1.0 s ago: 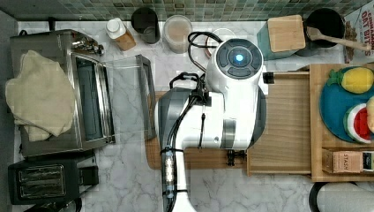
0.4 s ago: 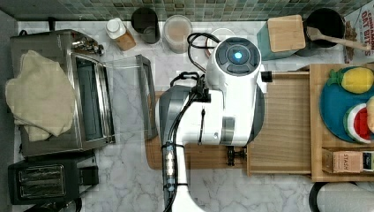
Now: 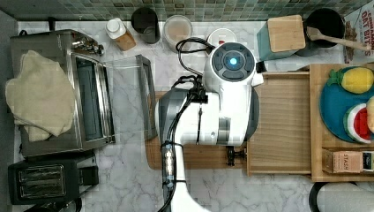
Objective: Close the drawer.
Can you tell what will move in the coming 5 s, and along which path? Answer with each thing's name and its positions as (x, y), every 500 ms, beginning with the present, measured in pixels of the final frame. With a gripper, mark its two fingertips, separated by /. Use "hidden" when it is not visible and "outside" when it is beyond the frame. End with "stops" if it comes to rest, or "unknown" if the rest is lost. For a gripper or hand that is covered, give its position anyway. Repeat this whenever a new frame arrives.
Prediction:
wooden drawer with black handle: (279, 122) (279, 122) (279, 122) (279, 122) (279, 122) (284, 122) (298, 122) (319, 122) (340, 122) stops
gripper: (218, 97)/(213, 94) (214, 103)/(209, 101) (211, 123)/(207, 123) (213, 130)/(209, 130) (217, 128)/(212, 128) (232, 128)/(227, 128) (241, 128)/(237, 128) (272, 125)/(268, 126) (292, 132)/(287, 132) stops

